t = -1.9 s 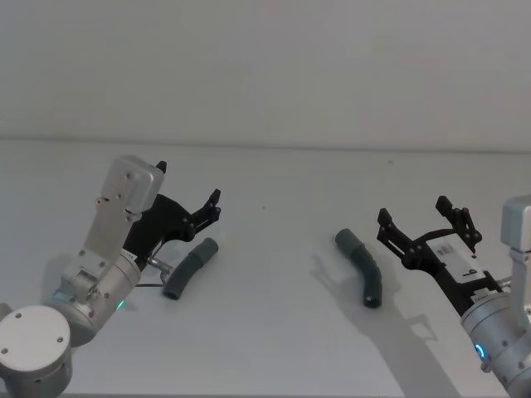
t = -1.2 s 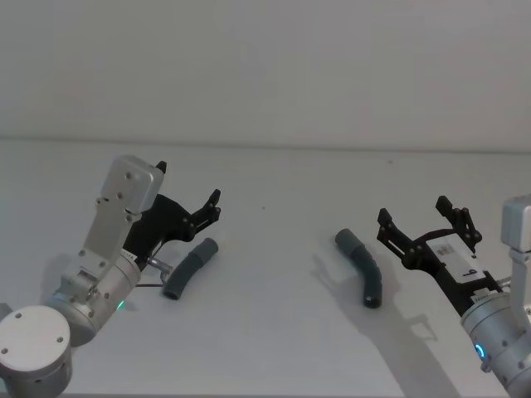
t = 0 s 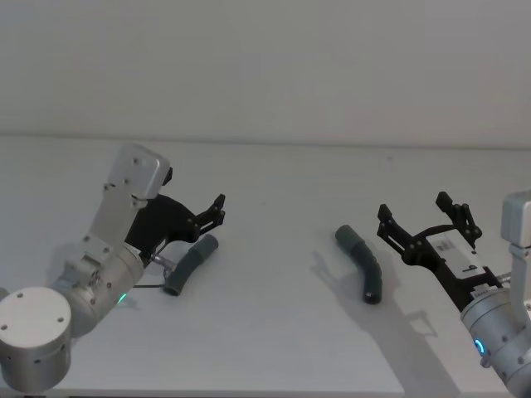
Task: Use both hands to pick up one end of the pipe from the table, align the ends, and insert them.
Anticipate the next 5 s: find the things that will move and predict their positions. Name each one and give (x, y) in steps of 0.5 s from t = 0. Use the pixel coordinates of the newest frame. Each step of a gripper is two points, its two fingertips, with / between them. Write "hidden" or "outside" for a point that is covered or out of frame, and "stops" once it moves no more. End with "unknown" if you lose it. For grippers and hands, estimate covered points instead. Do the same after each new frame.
robot's left gripper: (170, 171)/(220, 199) (165, 194)/(213, 221) (159, 200)/(204, 229) (160, 213)/(202, 240) (164, 222)/(205, 248) (170, 226)/(210, 251) (175, 228)/(214, 253) (178, 233)/(217, 257) (183, 238)/(213, 257) (191, 243)/(205, 251) (191, 243)/(205, 251)

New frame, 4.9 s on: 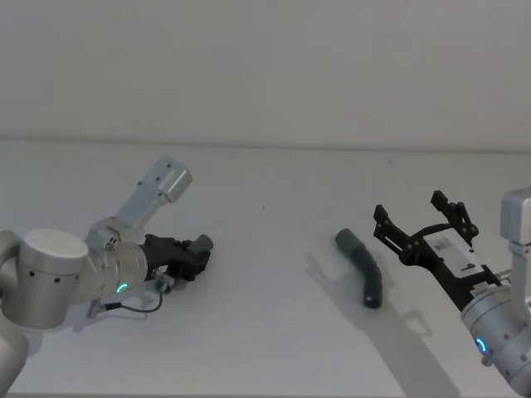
robot's right gripper: (382, 213)/(436, 198) (362, 217)/(412, 195) (356, 234)/(401, 212) (358, 252)/(401, 229) (357, 264)/(397, 242) (353, 272)/(393, 250) (349, 278)/(388, 257) (349, 280)/(388, 259) (355, 276)/(380, 263) (363, 272)/(374, 267) (362, 270)/(374, 264)

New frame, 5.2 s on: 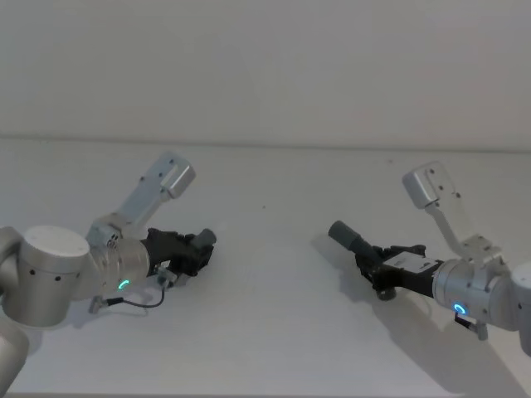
grey hose with white connector: (190, 253) (187, 228) (183, 217) (188, 212) (195, 213) (203, 223) (209, 231) (210, 238) (211, 246) (213, 252) (215, 256)
grey hose with wide socket: (366, 255) (364, 226) (358, 223) (350, 244) (344, 254) (345, 258) (345, 259) (341, 257) (337, 258) (334, 256) (332, 253)
robot's left gripper: (194, 237)/(208, 246) (193, 213)/(207, 223) (188, 200)/(201, 213) (195, 190)/(206, 206) (204, 197)/(214, 214) (215, 209)/(224, 227) (223, 219)/(230, 237) (225, 225)/(232, 244) (227, 230)/(233, 250) (228, 236)/(235, 255) (231, 241)/(237, 260)
robot's right gripper: (362, 263)/(374, 257) (361, 233)/(372, 225) (357, 232)/(367, 221) (351, 254)/(358, 239) (345, 266)/(350, 250) (345, 271)/(350, 255) (345, 272)/(350, 256) (342, 269)/(346, 252) (337, 268)/(341, 251) (333, 265)/(337, 249) (331, 263)/(335, 246)

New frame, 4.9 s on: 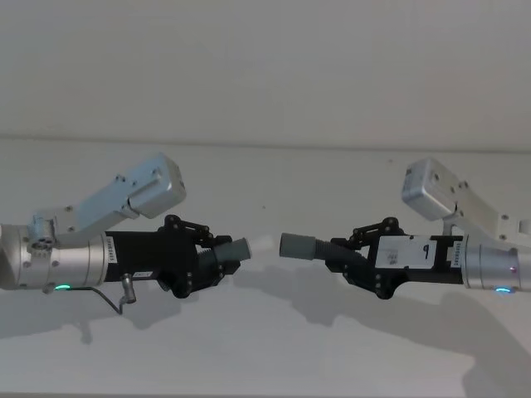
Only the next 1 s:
grey hose with white connector: (214, 255) (219, 257) (226, 262)
robot's left gripper: (230, 240)/(236, 260) (235, 242)/(240, 261) (242, 247)/(247, 266)

